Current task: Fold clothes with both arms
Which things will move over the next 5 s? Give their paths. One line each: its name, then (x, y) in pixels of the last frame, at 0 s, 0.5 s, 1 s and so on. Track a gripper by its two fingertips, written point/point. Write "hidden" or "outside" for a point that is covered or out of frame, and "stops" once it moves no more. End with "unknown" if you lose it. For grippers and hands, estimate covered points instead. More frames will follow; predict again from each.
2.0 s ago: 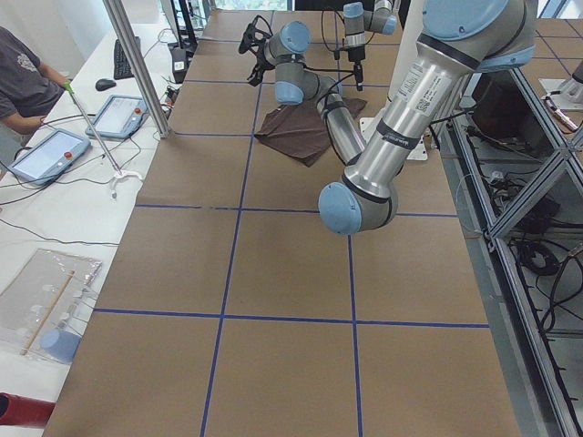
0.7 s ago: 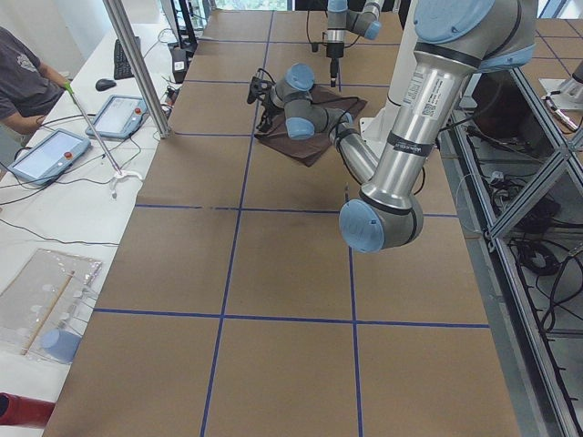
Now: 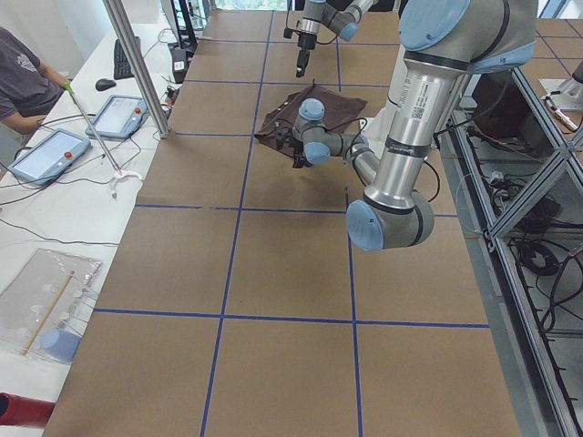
dark brown cloth: (308, 123) (308, 123) (308, 123) (308, 123) (304, 125) (291, 130) (277, 136) (271, 138) stops
robot's left gripper: (294, 166)/(291, 148) (300, 168)/(295, 151) (305, 164)/(300, 150) (306, 159)/(306, 158) (303, 156)/(303, 155) (275, 159)/(274, 159) (233, 158)/(233, 158) (215, 146)/(215, 146) (210, 152)/(209, 140) (216, 153)/(215, 135) (228, 147)/(229, 129)
robot's right gripper: (299, 79)/(302, 77) (294, 77)/(297, 76) (293, 77)/(297, 76) (293, 76)/(296, 75) (291, 75)/(295, 74) (290, 73)/(295, 72) (289, 72)/(294, 71) (289, 74)/(293, 72) (288, 75)/(293, 73) (290, 84)/(294, 79) (300, 105)/(302, 95)

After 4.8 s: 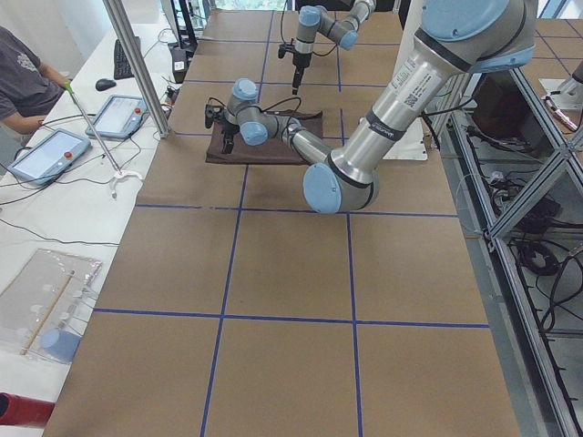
robot's left gripper: (223, 153)/(223, 135) (233, 141)/(233, 123) (235, 141)/(235, 123) (236, 141)/(236, 122) (237, 140)/(237, 121) (238, 137)/(238, 119) stops
robot's right gripper: (295, 95)/(298, 86) (308, 115)/(308, 103) (317, 118)/(316, 104) (319, 118)/(317, 104) (318, 116)/(317, 101) (317, 110)/(316, 95) (310, 107)/(310, 92) (298, 112)/(297, 97) (295, 117)/(294, 103) (294, 115)/(294, 101) (290, 108)/(291, 94)

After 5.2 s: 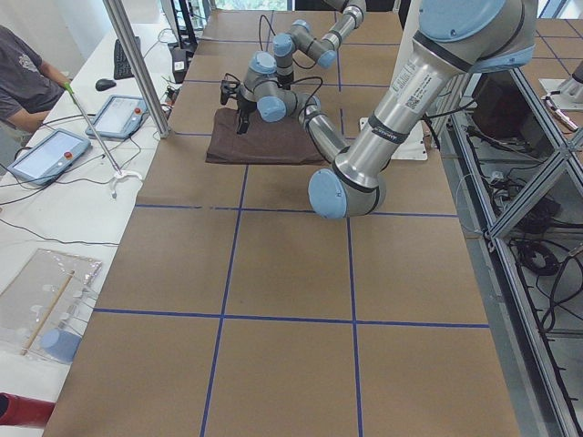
robot's left gripper: (238, 134)/(239, 115) (244, 134)/(244, 115) (276, 147)/(270, 129) (316, 158)/(304, 142) (325, 162)/(312, 148) (324, 166)/(313, 154) (323, 162)/(316, 156) (322, 158)/(322, 158) (324, 155)/(324, 154) stops
robot's right gripper: (288, 105)/(289, 91) (287, 102)/(288, 89) (291, 96)/(291, 86) (294, 94)/(295, 84) (294, 93)/(295, 84) (295, 92)/(296, 83) (295, 92)/(296, 83) (296, 91)/(297, 82) (300, 93)/(303, 84) (314, 108)/(322, 99) (314, 118)/(323, 108)

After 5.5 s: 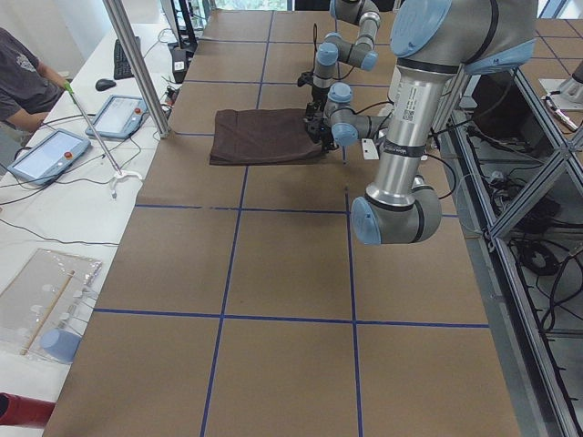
dark brown cloth: (269, 136) (269, 136) (269, 136) (269, 136) (270, 136) (270, 136) (270, 136) (271, 135) (272, 134) (276, 133) (280, 133)
robot's left gripper: (324, 150)/(324, 150) (324, 149)/(324, 149) (324, 148)/(324, 148) (324, 148)/(324, 148) (324, 148)/(324, 148) (324, 148)/(324, 148) (324, 148)/(324, 148) (324, 148)/(324, 148) (324, 147)/(324, 147) (324, 146)/(324, 146) (333, 139)/(333, 139)
robot's right gripper: (311, 122)/(321, 112) (311, 123)/(322, 113) (314, 123)/(324, 114) (316, 125)/(326, 115) (316, 125)/(326, 115) (317, 125)/(326, 117) (316, 124)/(325, 117) (316, 123)/(321, 119) (317, 120)/(318, 120) (317, 118)/(318, 118) (329, 113)/(329, 113)

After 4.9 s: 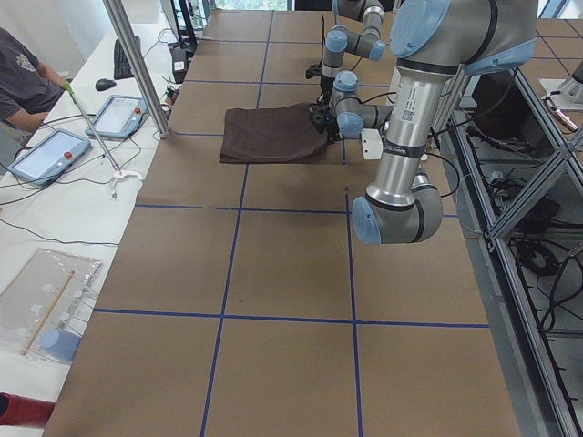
dark brown cloth: (279, 133) (286, 133) (293, 132) (289, 132) (282, 132) (275, 133) stops
robot's left gripper: (330, 141)/(329, 141) (350, 132)/(350, 131) (337, 130)/(337, 130) (301, 133)/(300, 132) (287, 134)/(286, 133) (259, 143)/(259, 141) (235, 154)/(228, 137) (232, 153)/(226, 133) (215, 182)/(216, 161) (192, 229)/(206, 208) (210, 285)/(227, 260)
robot's right gripper: (324, 114)/(325, 114) (344, 109)/(344, 109) (326, 106)/(326, 106) (299, 104)/(299, 104) (277, 109)/(278, 108) (259, 113)/(261, 112) (242, 111)/(251, 105) (229, 89)/(238, 82) (231, 57)/(235, 48) (251, 32)/(251, 24) (271, 20)/(271, 13)

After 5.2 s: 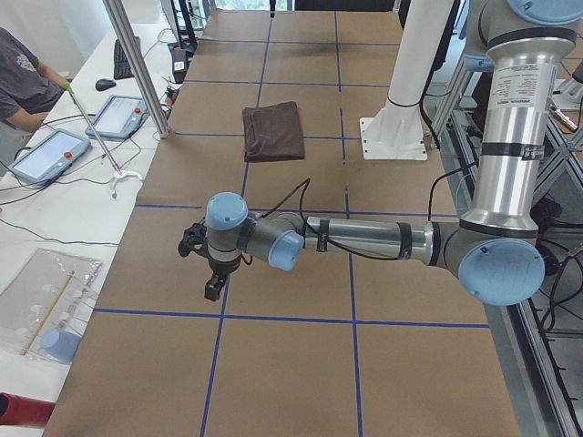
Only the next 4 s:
robot's left gripper: (216, 297)/(231, 270) (230, 302)/(243, 273) (230, 321)/(247, 291) (236, 331)/(251, 300) (239, 326)/(251, 294) (240, 325)/(250, 292) stops
robot's right gripper: (273, 19)/(273, 12) (281, 15)/(282, 8) (295, 11)/(296, 4) (302, 7)/(302, 0) (303, 6)/outside (302, 6)/outside (298, 5)/outside (294, 4)/outside (293, 4)/outside

